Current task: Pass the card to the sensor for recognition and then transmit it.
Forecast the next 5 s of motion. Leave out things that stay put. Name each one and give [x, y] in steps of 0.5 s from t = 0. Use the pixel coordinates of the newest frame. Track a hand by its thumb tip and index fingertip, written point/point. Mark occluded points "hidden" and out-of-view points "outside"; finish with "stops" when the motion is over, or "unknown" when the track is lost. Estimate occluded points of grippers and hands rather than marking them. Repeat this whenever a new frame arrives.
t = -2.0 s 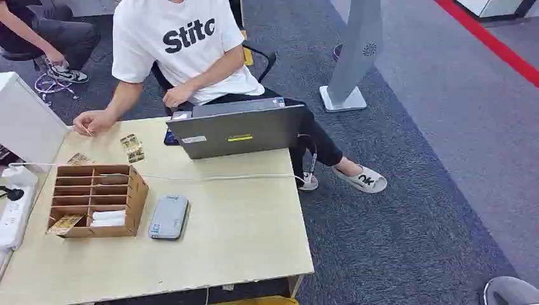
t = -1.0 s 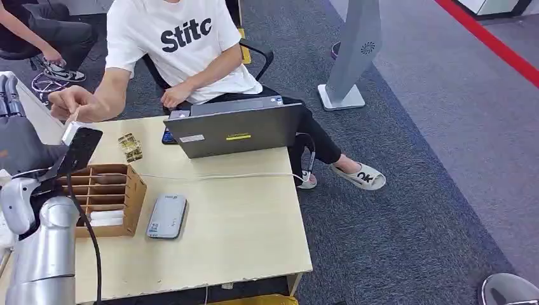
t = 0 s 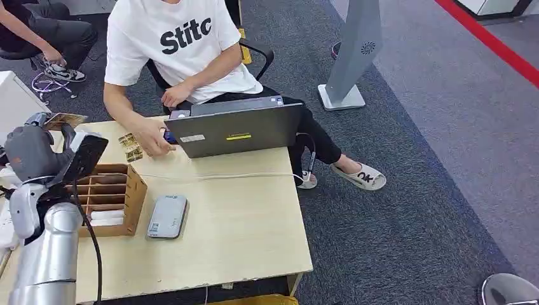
gold printed card: [66, 120] [120, 160] [174, 199] [168, 203] [163, 208] [157, 211] [140, 178] [117, 127] [116, 99] [156, 97] [158, 126]
robot hand: [67, 125]/[52, 116] [120, 161]/[113, 151] [174, 198]/[174, 185] [168, 204]/[167, 191] [163, 209]/[161, 197] [157, 215]/[155, 203] [141, 184]/[137, 172] [114, 133]/[109, 121] [81, 105]/[64, 78] [52, 106]/[7, 47] [74, 147]/[37, 88]
human hand on the left: [175, 147]/[166, 153] [176, 147]/[167, 153] [176, 147]/[168, 153] [177, 147]/[168, 153] [177, 147]/[169, 153] [178, 147]/[169, 153] [178, 147]/[170, 153] [119, 120]/[123, 132] [112, 98]/[117, 108] [150, 103]/[162, 109] [150, 130]/[159, 138]

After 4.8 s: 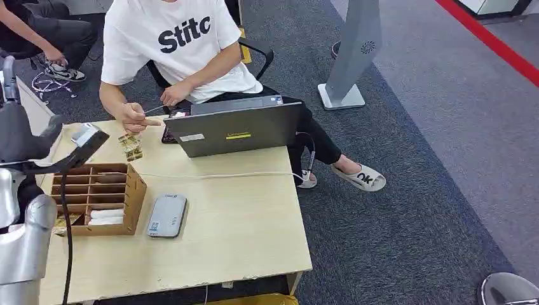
gold printed card: [153, 110] [166, 150] [165, 151] [165, 152] [165, 152] [147, 157] hidden hidden hidden [96, 236] [98, 235]
robot hand: [58, 117]/[10, 57] [98, 192]/[77, 135] [81, 180]/[59, 123] [69, 170]/[45, 113] [76, 177]/[68, 140] [87, 179]/[77, 142] [94, 177]/[92, 151] [100, 175]/[103, 160] [101, 177]/[101, 162] stops
human hand on the left: [144, 115]/[161, 123] [158, 152]/[156, 159] [155, 152]/[154, 160] [152, 152]/[152, 160] [165, 145]/[163, 159] [153, 152]/[145, 163] [106, 187]/[104, 197] [66, 214]/[69, 224] [57, 213]/[58, 225] [48, 211]/[46, 226] [44, 187]/[39, 200]

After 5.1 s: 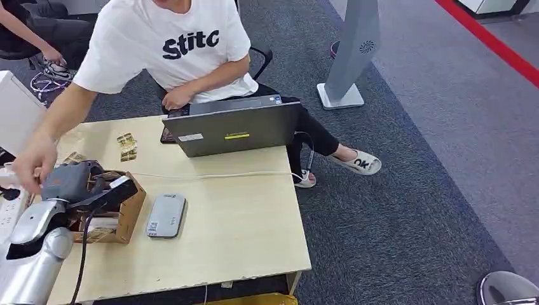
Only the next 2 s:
gold printed card: [99, 234] [105, 222] [108, 217] stops
gold printed card: [77, 161] [79, 132] [85, 120] [94, 120] [103, 120]
wooden slotted organizer: [93, 206] [97, 195] [99, 190] stops
robot hand: [102, 179]/[98, 164] [75, 140]/[71, 128] [57, 120]/[49, 110] [46, 114]/[31, 103] [34, 108]/[12, 97]
human hand on the left: [43, 181]/[38, 193] [70, 139]/[64, 148] [86, 122]/[82, 129] [95, 120]/[94, 127] [103, 119]/[106, 125]

